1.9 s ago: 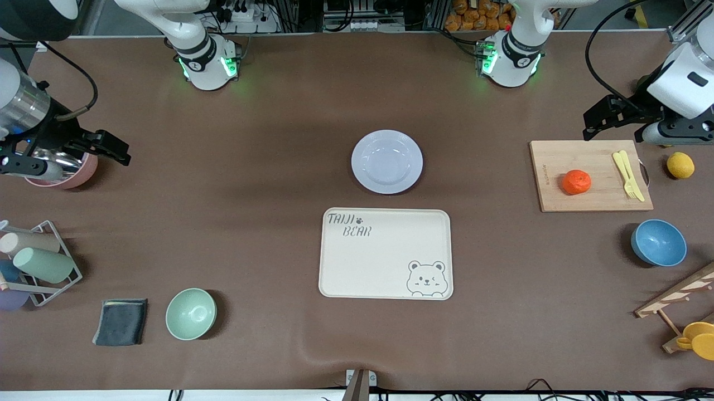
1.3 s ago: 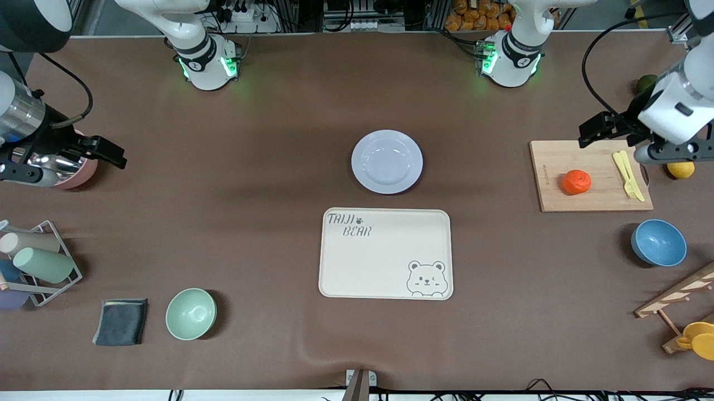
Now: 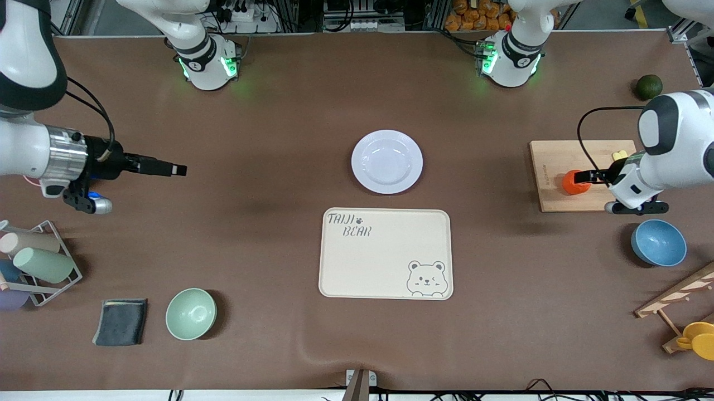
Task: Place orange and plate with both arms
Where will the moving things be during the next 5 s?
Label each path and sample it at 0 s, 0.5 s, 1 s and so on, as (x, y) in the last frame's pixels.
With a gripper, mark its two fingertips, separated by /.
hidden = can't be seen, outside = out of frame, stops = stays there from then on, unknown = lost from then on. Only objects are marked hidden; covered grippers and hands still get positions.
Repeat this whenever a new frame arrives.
robot's left gripper: (577, 180)/(609, 179) (565, 178)/(596, 179) (561, 180)/(592, 183) (562, 180)/(593, 184) (563, 182)/(589, 185) (567, 188)/(591, 192) (545, 186)/(571, 188) (492, 177)/(518, 176) (432, 167)/(457, 164) (391, 159)/(414, 156) (371, 151)/(392, 150)
robot's right gripper: (163, 165)/(186, 171) (187, 167)/(204, 174) (203, 167)/(212, 175) (218, 171)/(225, 178) (246, 176)/(252, 180) (256, 186)/(264, 187) (256, 188)/(264, 187) (258, 189)/(267, 189) (263, 189)/(273, 189) stops

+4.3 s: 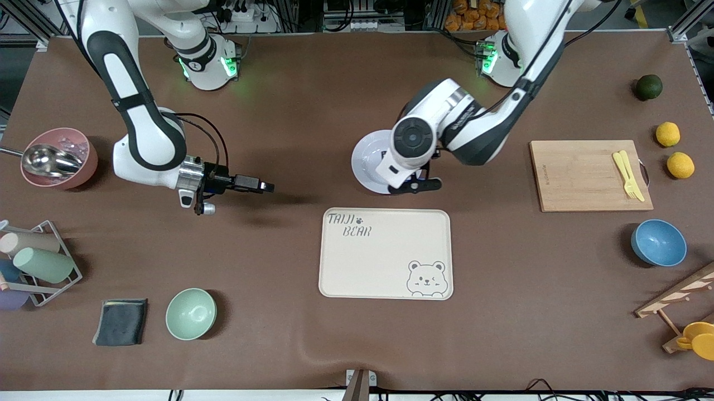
robot's left gripper: (399, 160)/(423, 157) (376, 152)/(398, 150) (367, 152)/(388, 150) (370, 157)/(390, 155) (365, 161)/(393, 157) (409, 177)/(443, 169) (496, 198)/(533, 190) (543, 196)/(582, 191) (562, 184)/(605, 182) (583, 149)/(631, 149) (570, 138)/(617, 141)
robot's right gripper: (263, 190)/(274, 188) (264, 190)/(274, 188) (264, 190)/(275, 188) (264, 190)/(275, 188) (269, 191)/(278, 188) (283, 192)/(292, 188) (311, 181)/(320, 178) (328, 175)/(337, 172) (340, 172)/(347, 170) (350, 170)/(356, 168) (357, 167)/(363, 165)

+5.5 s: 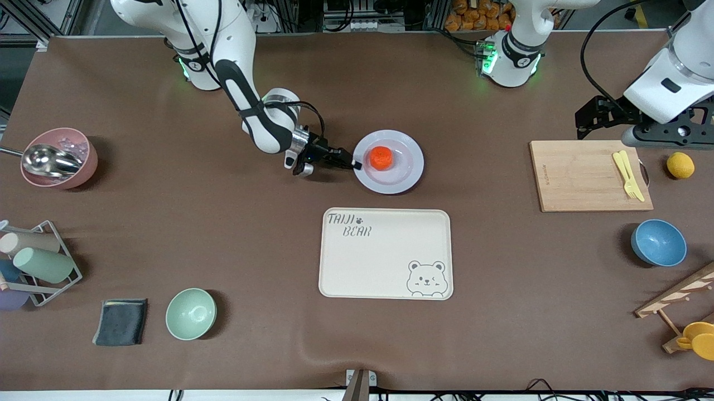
orange: (380, 157) (394, 165) (407, 173) (406, 197) (401, 229) (392, 251) (387, 259) stops
white plate: (388, 162) (392, 164) (395, 167) (394, 190) (390, 220) (384, 242) (380, 252) stops
robot's right gripper: (359, 168)/(362, 167) (363, 168)/(363, 168) (367, 169)/(368, 169) (371, 178)/(371, 178) (356, 220)/(356, 220) (348, 245)/(348, 245) (349, 248)/(349, 249) (344, 250)/(345, 250) (339, 252)/(342, 253) (332, 255)/(336, 257) (330, 256)/(335, 260)

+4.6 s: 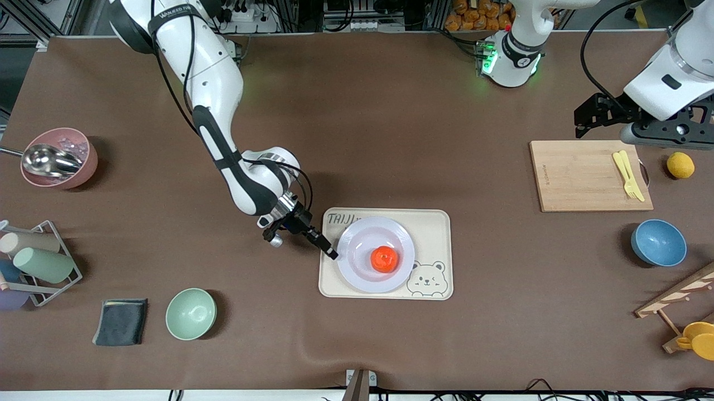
robot's right gripper: (332, 255)/(336, 257) (330, 257)/(335, 260) (319, 263)/(325, 267) (284, 261)/(296, 270) (212, 258)/(231, 263) (147, 239)/(175, 240) (95, 196)/(132, 197) (91, 159)/(128, 162) (97, 139)/(135, 145) (89, 155)/(130, 161) (84, 167)/(126, 173)

